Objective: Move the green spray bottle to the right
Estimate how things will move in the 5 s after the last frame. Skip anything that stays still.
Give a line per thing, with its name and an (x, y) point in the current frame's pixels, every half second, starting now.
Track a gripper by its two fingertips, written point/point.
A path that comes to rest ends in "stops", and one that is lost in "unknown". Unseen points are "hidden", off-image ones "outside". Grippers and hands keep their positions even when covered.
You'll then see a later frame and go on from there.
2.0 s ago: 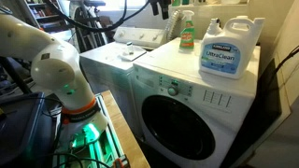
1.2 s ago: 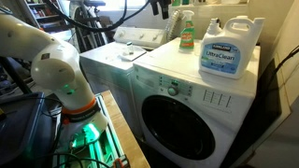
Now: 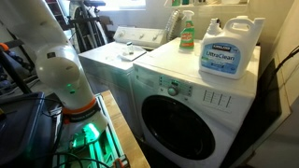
gripper: outside outside (159, 0)/(156, 5) (156, 2)/(156, 7) (154, 6)/(159, 9) (156, 5)/(162, 6) (169, 5)/outside (184, 15)/(190, 10) (183, 17)/(189, 11) (184, 20)/(188, 16) (185, 19)/(190, 15)

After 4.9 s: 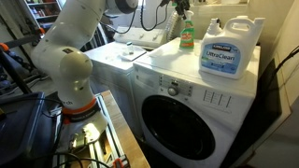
green spray bottle: (187, 33) (187, 33) (187, 32) (183, 25) (171, 23) (159, 29) (170, 28) (185, 26) (192, 26) (192, 28) (187, 31)
gripper: (186, 19)/(190, 15) (186, 19)/(189, 16) (189, 18)/(191, 17) (185, 7)/(186, 5) (174, 4)/(176, 5) (160, 10)/(163, 11) (167, 9)/(169, 9) (187, 9)/(187, 8) (196, 11)/(194, 10) (195, 10)/(191, 9) (189, 9)/(184, 9)

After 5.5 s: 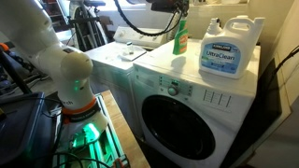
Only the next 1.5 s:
green spray bottle: (181, 35) (185, 41) (193, 44) (193, 44)
gripper: (186, 15)/(181, 15) (189, 22)/(185, 22) (197, 24)/(192, 24) (211, 5)/(196, 5)

